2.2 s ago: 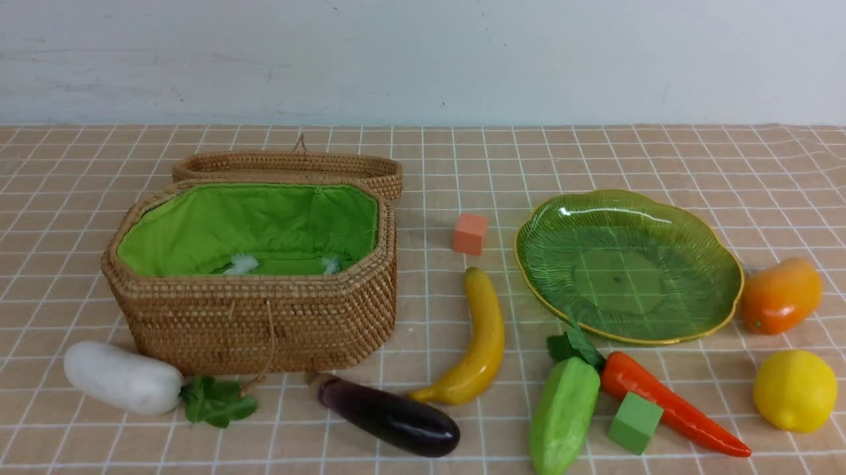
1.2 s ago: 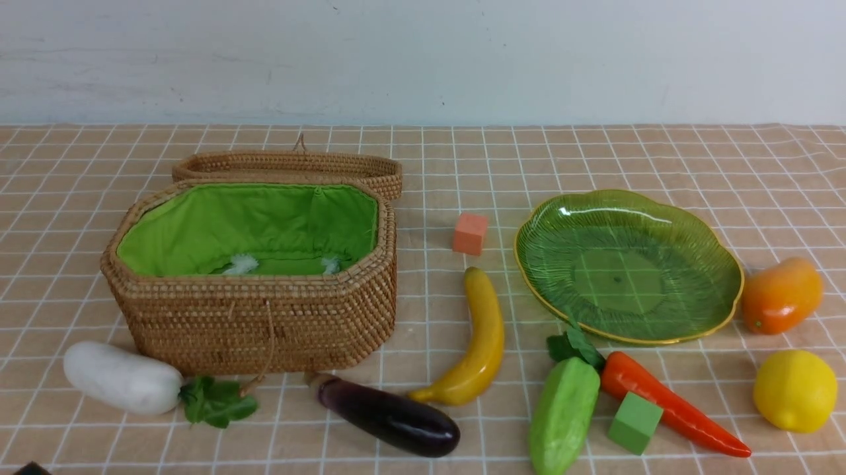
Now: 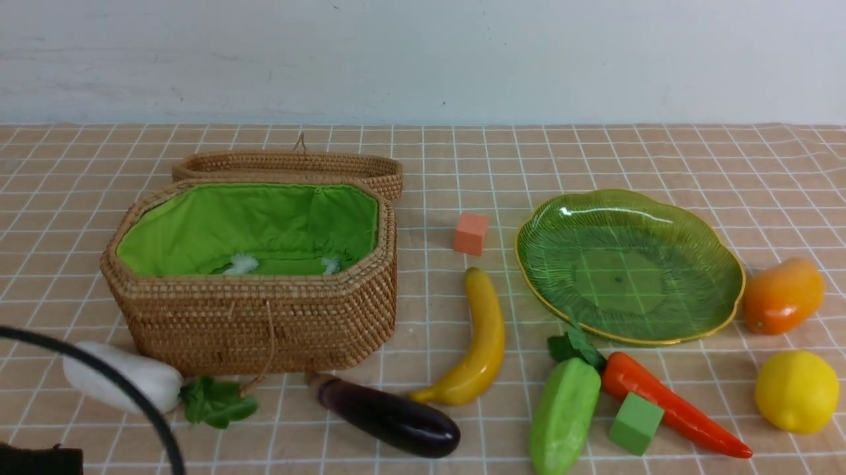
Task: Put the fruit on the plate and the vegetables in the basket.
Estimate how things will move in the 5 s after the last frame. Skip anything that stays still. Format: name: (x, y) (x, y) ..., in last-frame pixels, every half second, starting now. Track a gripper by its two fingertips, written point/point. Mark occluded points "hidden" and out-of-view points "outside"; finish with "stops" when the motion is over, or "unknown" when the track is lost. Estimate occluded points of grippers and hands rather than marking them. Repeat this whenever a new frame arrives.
white radish with leaves: (143, 383) (143, 383) (143, 383) (136, 386) (129, 403) (70, 278) (184, 172) (246, 202) (267, 263) (267, 264) hidden
robot's left gripper: (66, 472)/(66, 472) (146, 381)/(146, 381) (23, 363)/(33, 358) (44, 383)/(99, 333) (56, 406)/(99, 370) outside/(42, 267) (225, 32)/(255, 85) (289, 142)/(301, 188) (268, 140)/(291, 203) (410, 320)/(411, 347) (419, 393)/(414, 452)

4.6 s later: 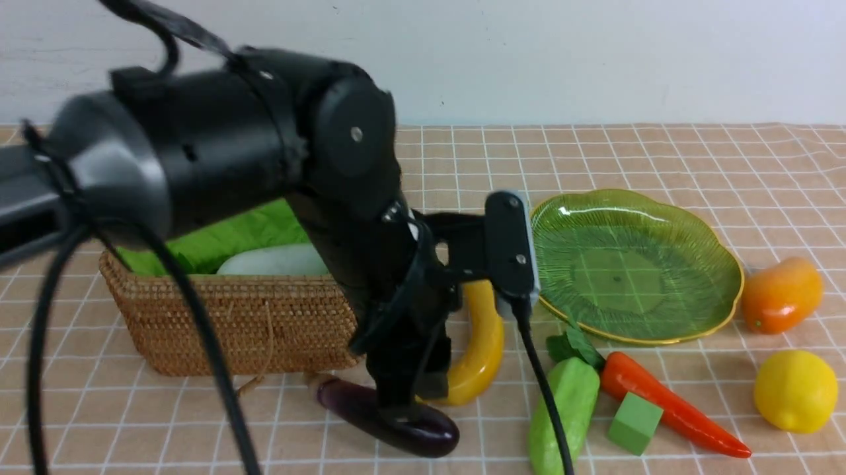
purple eggplant: (389, 416) (389, 416) (383, 407) (389, 362) (280, 169) (293, 260) hidden hidden hidden hidden hidden
yellow banana: (476, 346) (476, 346) (476, 346) (476, 346) (476, 346) (476, 346) (476, 346) (496, 305) (591, 215) (644, 269) (661, 281)
robot's left gripper: (433, 351)/(432, 384) (413, 397)/(406, 454) (393, 415)/(388, 457) (411, 350)/(413, 401) (300, 150)/(314, 195) (274, 165)/(307, 222) (486, 302)/(513, 323) (454, 346)/(493, 374) (570, 236)/(600, 254) (606, 260)/(661, 291) (565, 243)/(606, 260)

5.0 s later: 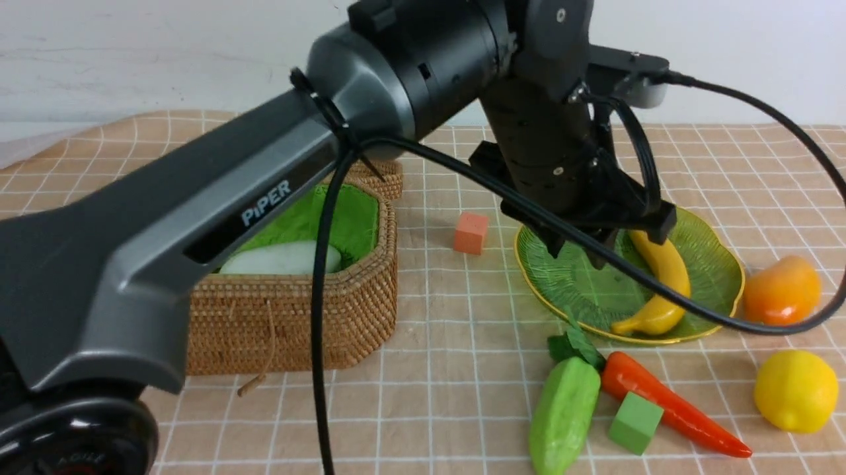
green cucumber: (564, 416) (553, 411) (533, 370) (486, 219) hidden hidden hidden hidden hidden hidden hidden
orange carrot with leaves: (649, 395) (649, 395) (649, 395) (649, 395) (649, 395) (649, 395) (649, 395) (653, 391) (605, 286) (307, 131) (247, 196)
robot's left gripper: (565, 243)/(606, 260) (527, 383)/(582, 422) (515, 400)/(553, 431) (365, 183)/(400, 223) (207, 192)/(250, 239) (260, 194)/(264, 195) (164, 436)/(164, 436) (111, 443)/(111, 443) (119, 408)/(119, 408) (51, 308)/(51, 308) (46, 303)/(46, 303)
robot's right gripper: outside outside outside outside outside (816, 403)/(832, 396) (705, 440)/(727, 415) (676, 451)/(692, 423) (709, 388)/(722, 363) (321, 167)/(340, 139) (307, 214)/(351, 160)

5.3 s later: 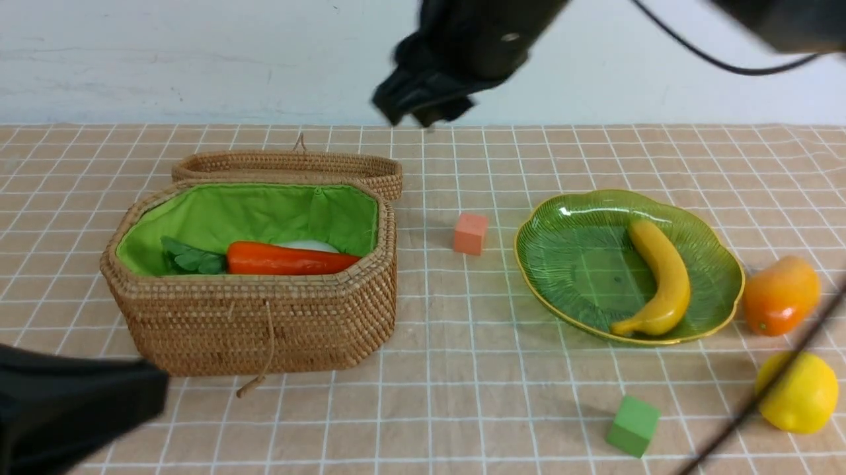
yellow lemon: (796, 391) (796, 391) (795, 390) (775, 368) (695, 274) (607, 248) (578, 244) (573, 239) stops
orange mango: (781, 296) (781, 296) (781, 296) (781, 296) (781, 296) (781, 296) (781, 296) (781, 296) (781, 296) (737, 285) (682, 271)
robot's left gripper: (151, 380)/(151, 380) (207, 428)/(207, 428) (208, 425)/(208, 425) (206, 436)/(206, 436) (211, 404)/(211, 405) (212, 373)/(213, 374) (212, 367)/(213, 369) (212, 364)/(214, 367) (213, 365)/(216, 369) (220, 371)/(223, 376) (229, 366)/(233, 371)
robot's right gripper: (424, 111)/(455, 87) (832, 292)/(845, 291) (770, 352)/outside (740, 385)/(810, 403) (680, 301)/(745, 311) (567, 240)/(624, 243) (727, 201)/(783, 201) outside (784, 268)/(840, 312) (753, 276)/(794, 311) (718, 192)/(770, 212)

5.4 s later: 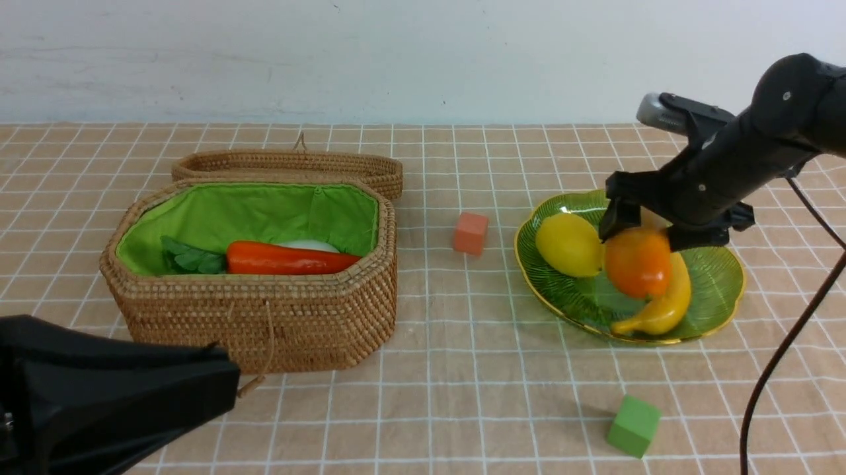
orange mango: (638, 260) (626, 294) stops
robot's left gripper: (230, 372)/(234, 377) (197, 334)/(199, 336) (106, 407)/(106, 407) (109, 410)/(109, 410) (109, 410)/(109, 410) (110, 410)/(110, 411) (108, 409)/(110, 410) (8, 466)/(8, 466) outside stops
robot's right gripper: (602, 231)/(657, 244) (726, 181)/(765, 182) outside outside outside outside stops

